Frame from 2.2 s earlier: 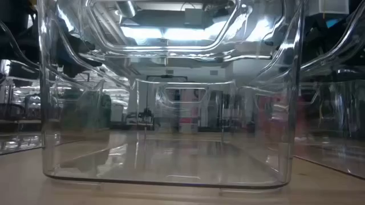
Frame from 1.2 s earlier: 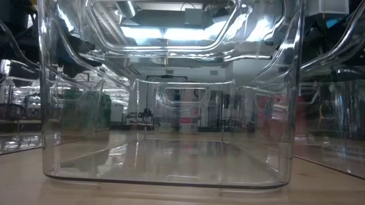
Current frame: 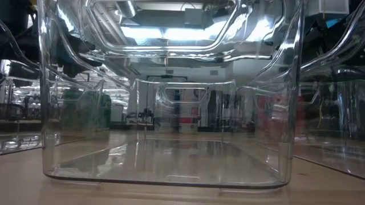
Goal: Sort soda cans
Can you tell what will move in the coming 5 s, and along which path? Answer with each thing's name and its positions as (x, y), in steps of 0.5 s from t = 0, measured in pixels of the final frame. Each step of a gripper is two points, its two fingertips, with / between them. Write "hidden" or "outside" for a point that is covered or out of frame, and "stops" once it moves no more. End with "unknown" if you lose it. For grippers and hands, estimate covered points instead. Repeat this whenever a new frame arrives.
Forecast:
robot's left gripper: (101, 64)/(97, 51) (101, 64)/(97, 51) (101, 65)/(97, 50) (101, 65)/(97, 49) (101, 65)/(97, 49) (98, 66)/(101, 53) (100, 56)/(109, 46) (99, 57)/(112, 51) (94, 72)/(108, 70) (91, 83)/(105, 83) (87, 84)/(100, 85)

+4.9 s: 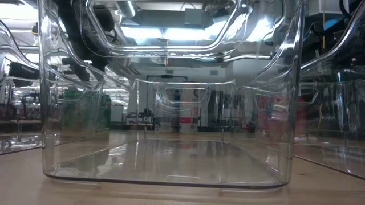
green soda can: (91, 113) (91, 113) (91, 113) (91, 113) (92, 110) (95, 93) (101, 59) (93, 35) (68, 27) (50, 42) (43, 74)
robot's left gripper: (88, 85)/(101, 84) (87, 91)/(100, 92) (87, 99)/(99, 101) (89, 100)/(103, 101) (89, 106)/(101, 107) (87, 89)/(99, 90) (98, 56)/(108, 51) (92, 40)/(100, 29) (72, 27)/(79, 8) (59, 42)/(65, 26) (53, 82)/(58, 73)

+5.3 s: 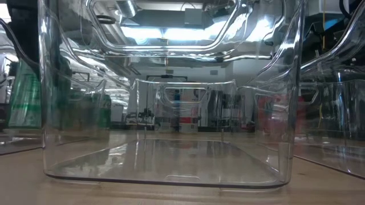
robot's left gripper: (51, 93)/(54, 87) (50, 94)/(51, 87) (40, 94)/(41, 84) (68, 63)/(74, 51) (99, 57)/(109, 49) (113, 61)/(120, 55) (118, 62)/(127, 57) (120, 63)/(130, 60) (96, 66)/(110, 69) (76, 69)/(92, 74) (62, 80)/(80, 85)

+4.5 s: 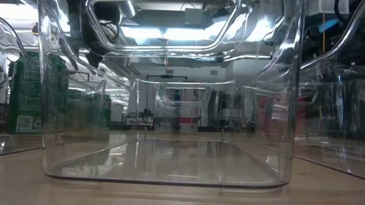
green soda can: (74, 112) (74, 112) (74, 112) (74, 112) (74, 112) (74, 112) (74, 112) (74, 112) (74, 112) (74, 112) (85, 82)
robot's left gripper: (76, 69)/(92, 74) (62, 80)/(80, 85) (63, 83)/(81, 88) (62, 91)/(80, 95) (61, 91)/(79, 95) (64, 84)/(82, 87) (59, 88)/(77, 91) (59, 91)/(79, 94) (58, 104)/(77, 107) (58, 105)/(74, 107) (73, 81)/(88, 80)

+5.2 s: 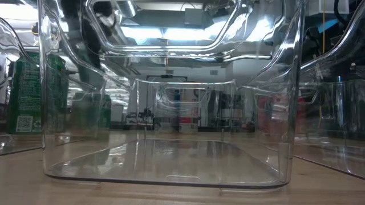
green soda can: (90, 69) (104, 31) (109, 14) hidden (9, 19) (5, 50) (5, 78) (6, 83) stops
robot's left gripper: (82, 69)/(96, 67) (100, 39)/(111, 27) (89, 5)/outside outside (16, 29)/outside (12, 61)/(6, 45) (11, 57)/outside (60, 26)/outside (115, 21)/(132, 6) (118, 42)/(135, 42) (104, 55)/(120, 59)
robot's right gripper: (275, 81)/(270, 61) (275, 81)/(270, 61) (275, 81)/(270, 61) (275, 81)/(270, 61) (275, 81)/(270, 61) (275, 81)/(270, 61) (275, 81)/(270, 61) (275, 81)/(270, 61) (274, 78)/(270, 59) (273, 74)/(270, 54) (274, 78)/(270, 59)

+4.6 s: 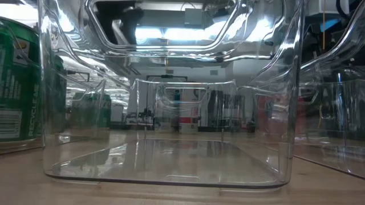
green soda can: (101, 114) (101, 114) (101, 114) (101, 114) (101, 114) (102, 114) (103, 114) (105, 106) (109, 77) (110, 39) (84, 12)
robot's left gripper: (116, 45)/(132, 47) (103, 57)/(118, 61) (100, 71)/(114, 75) (98, 89)/(111, 91) (95, 97)/(108, 100) (94, 109)/(107, 111) (96, 110)/(107, 112) (98, 106)/(108, 108) (100, 79)/(111, 78) (111, 45)/(121, 36) (79, 28)/(88, 15)
robot's right gripper: (273, 74)/(270, 55) (274, 79)/(270, 59) (274, 79)/(270, 59) stops

